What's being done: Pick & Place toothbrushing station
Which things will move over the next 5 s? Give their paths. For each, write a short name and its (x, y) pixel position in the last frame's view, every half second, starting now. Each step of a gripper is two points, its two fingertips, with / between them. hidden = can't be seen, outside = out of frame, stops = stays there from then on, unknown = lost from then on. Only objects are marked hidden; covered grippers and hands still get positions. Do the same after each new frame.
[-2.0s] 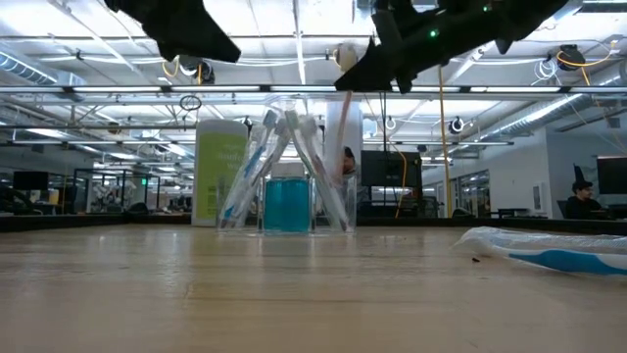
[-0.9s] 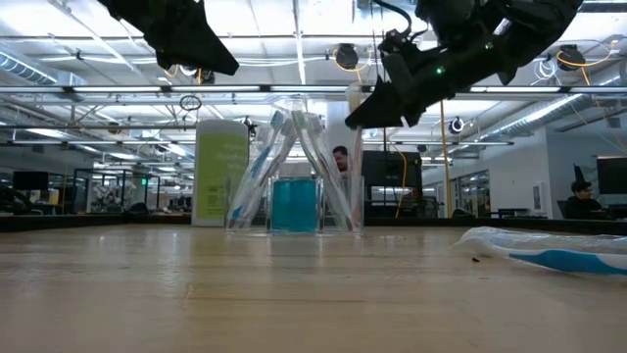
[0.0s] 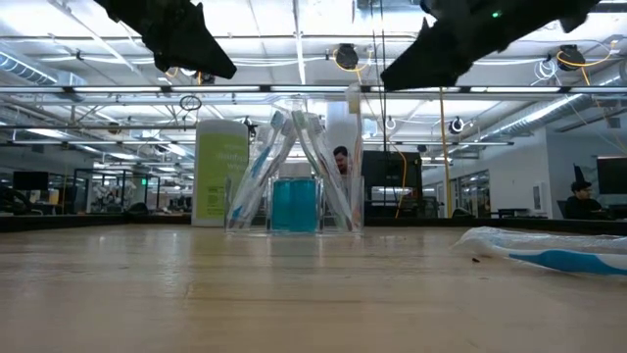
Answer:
wrapped blue toothbrush: (554, 253) (554, 253) (554, 253) (554, 253) (549, 253) (500, 208) (425, 132) (350, 56) (336, 48) (330, 57) (321, 62)
robot's left gripper: (233, 75)/(235, 71) (235, 73)/(237, 69) (235, 73)/(237, 69) (235, 73)/(237, 69) (235, 73)/(237, 69) (235, 73)/(237, 69) (235, 73)/(237, 69) (244, 64)/(246, 60) (289, 56)/(292, 50) (309, 39)/(311, 18) (318, 44)/(322, 23)
robot's right gripper: (381, 78)/(385, 86) (451, 110)/(445, 133) (535, 215)/(530, 236) (497, 212)/(506, 235) (489, 243)/(495, 264) (482, 250)/(483, 257) (371, 157)/(371, 158) outside outside (327, 19)/(327, 19) (318, 16)/(318, 16)

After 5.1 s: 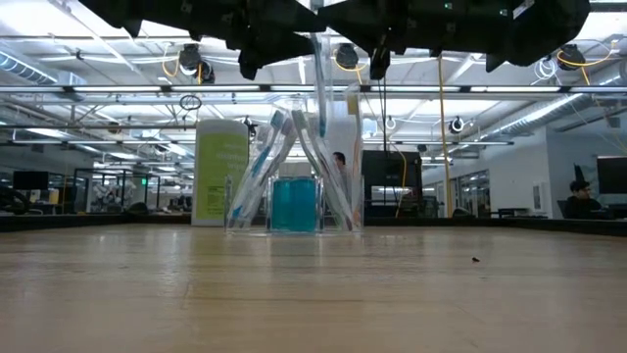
wrapped blue toothbrush: (319, 63) (319, 65) (311, 78) (264, 111) (246, 146) (251, 167) (248, 166) (246, 165) stops
robot's left gripper: (318, 46)/(322, 26) (320, 38)/(321, 37) (315, 53)/(315, 52) (271, 85)/(272, 84) (256, 121)/(258, 120) (259, 148)/(262, 147) (253, 153)/(261, 151) (249, 153)/(260, 148) (246, 141)/(257, 137) (238, 139)/(248, 135) (238, 139)/(249, 134)
robot's right gripper: (318, 14)/(318, 14) (318, 15)/(318, 15) (321, 33)/(320, 42) (356, 57)/(354, 69) (357, 60)/(355, 72) (357, 62)/(355, 73) (363, 62)/(359, 74) (413, 104)/(408, 119) outside/(625, 169) outside outside

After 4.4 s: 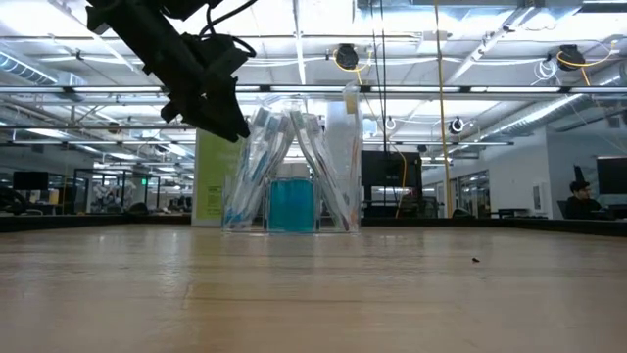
wrapped blue toothbrush: hidden hidden hidden hidden hidden hidden hidden (395, 20) (362, 21) (332, 23) (319, 30)
robot's left gripper: (238, 139)/(248, 135) (238, 139)/(249, 134) (237, 139)/(249, 134) (237, 141)/(249, 136) (238, 140)/(250, 135) (242, 92)/(252, 82) (252, 75)/(259, 58) (309, 49)/(312, 18) (333, 64)/(336, 31) (336, 69)/(339, 39) (336, 71)/(340, 42)
robot's right gripper: outside outside outside outside outside outside (450, 88)/(448, 86) (394, 15)/(393, 12) (355, 44)/(354, 41) (336, 32)/(335, 29) (329, 49)/(328, 46)

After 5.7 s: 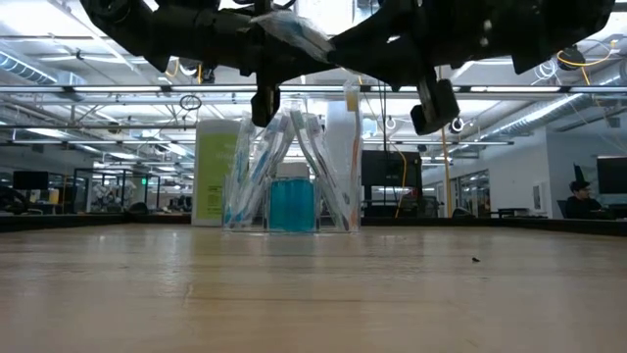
wrapped blue toothbrush: (303, 37) (306, 72) (314, 83) (326, 65) (335, 56) (343, 50) (347, 52) (350, 57) (353, 61) (361, 65) (351, 99)
robot's left gripper: (338, 60)/(338, 58) (337, 63)/(337, 61) (336, 66)/(336, 65) (343, 30)/(343, 29) (342, 29)/(342, 29) (356, 21)/(356, 20) (355, 27)/(355, 27) (354, 33)/(355, 29) (350, 53)/(353, 42) (282, 66)/(284, 54) (262, 50)/(266, 42)
robot's right gripper: (328, 54)/(326, 47) (334, 67)/(331, 57) (387, 17)/(383, 12) (432, 10)/(431, 14) (428, 18)/(421, 34) (369, 12)/(365, 40) (361, 16)/(359, 34) (361, 17)/(361, 19) (364, 21)/(363, 23) (380, 19)/(380, 20) (342, 61)/(342, 62)

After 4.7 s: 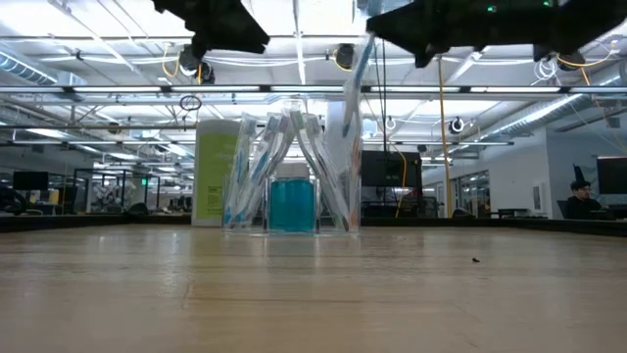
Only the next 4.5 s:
wrapped orange toothbrush: (354, 157) (353, 157) (331, 167) stops
wrapped blue toothbrush: (361, 65) (344, 122) (342, 165) stops
robot's left gripper: (265, 51)/(269, 43) (263, 57)/(267, 50) (265, 70)/(269, 63) (261, 74)/(265, 68) (202, 36)/(203, 28) (166, 43)/(164, 36) (156, 56)/(152, 51) (151, 59)/(144, 53) (153, 67)/(145, 60) (153, 76)/(145, 72)
robot's right gripper: (367, 23)/(367, 24) (339, 85)/(339, 85) (335, 127)/(336, 128) (343, 139)/(347, 142) (408, 70)/(405, 76) (462, 59)/(457, 63) (492, 66)/(492, 66) (501, 79)/(501, 79) stops

